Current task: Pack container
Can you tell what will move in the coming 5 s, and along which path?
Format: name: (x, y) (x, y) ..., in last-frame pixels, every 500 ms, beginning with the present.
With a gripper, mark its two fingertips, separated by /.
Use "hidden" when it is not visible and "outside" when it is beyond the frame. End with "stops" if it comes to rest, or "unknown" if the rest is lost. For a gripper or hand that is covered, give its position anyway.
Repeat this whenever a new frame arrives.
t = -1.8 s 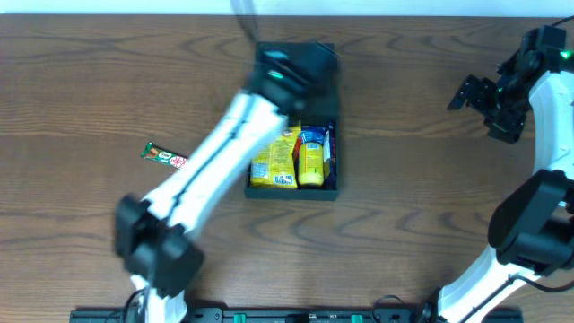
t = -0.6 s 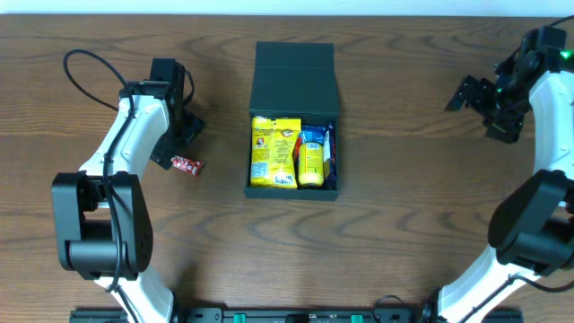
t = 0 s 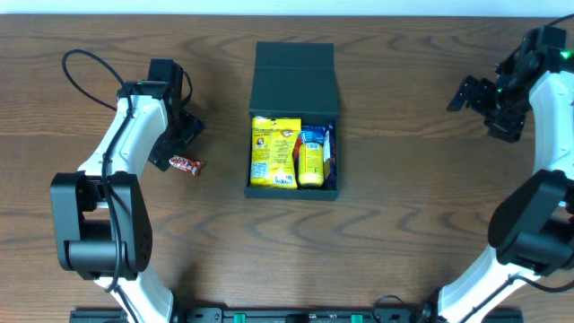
red and green KitKat bar: (173, 159) (173, 159) (174, 158) (175, 157) (174, 155) (199, 144) (268, 135) (300, 145) (314, 149) (321, 150) (321, 150)
robot's left gripper: (165, 161)/(190, 136) (169, 172)/(192, 147) (173, 166)/(190, 146) (175, 163)/(187, 149) (180, 161)/(184, 156) (176, 121)/(183, 117) (288, 125)/(295, 126) (308, 145)/(316, 147) (310, 147)/(332, 151) (308, 130)/(333, 136) (184, 84)/(210, 78)
robot's right gripper: (449, 108)/(487, 131) (449, 108)/(487, 132) (449, 108)/(487, 132) (449, 108)/(487, 131) (449, 108)/(487, 131) (457, 107)/(494, 131) (468, 108)/(505, 134) (468, 109)/(504, 135) stops

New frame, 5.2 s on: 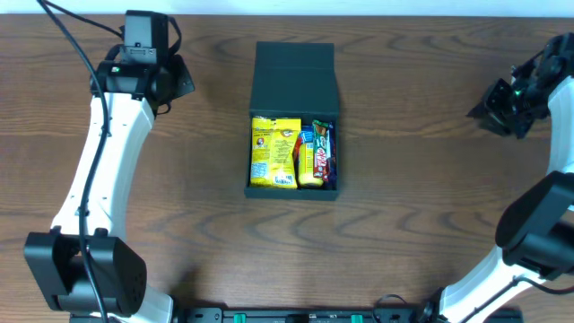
dark green box lid: (294, 78) (294, 78) (294, 78) (294, 78) (296, 78) (298, 76) (298, 64) (299, 72) (297, 103) (295, 139) (294, 153)
robot's left gripper: (167, 80)/(168, 80) (211, 76)/(212, 76) (241, 88)/(241, 87) (249, 94)/(250, 94) (257, 90)/(258, 90) (260, 85)/(261, 84) (257, 47)/(258, 47) (253, 63)/(254, 63) (247, 81)/(247, 81) (228, 81)/(229, 81) (219, 127)/(220, 127)
robot's right gripper: (470, 115)/(476, 120) (384, 84)/(384, 84) (352, 112)/(352, 112) (340, 111)/(340, 111) (328, 99)/(328, 99) (329, 91)/(329, 91) (337, 62)/(337, 62) (343, 86)/(343, 86) (350, 102)/(350, 102) (383, 85)/(383, 85) (398, 132)/(398, 132)

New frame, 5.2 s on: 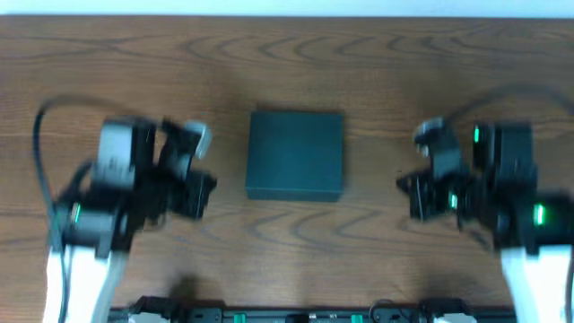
robot's left gripper: (211, 184)/(212, 184) (182, 235)/(225, 247) (182, 240)/(225, 250) (145, 210)/(195, 214) (142, 220)/(188, 222) (148, 226)/(193, 229) stops
robot's right gripper: (398, 192)/(398, 192) (381, 261)/(422, 253) (381, 261)/(419, 263) (381, 261)/(419, 263) (380, 261)/(418, 263) (380, 261)/(418, 263) (380, 262)/(418, 263) (381, 262)/(419, 263) (391, 251)/(435, 251) (371, 239)/(413, 213) (363, 249)/(400, 224)

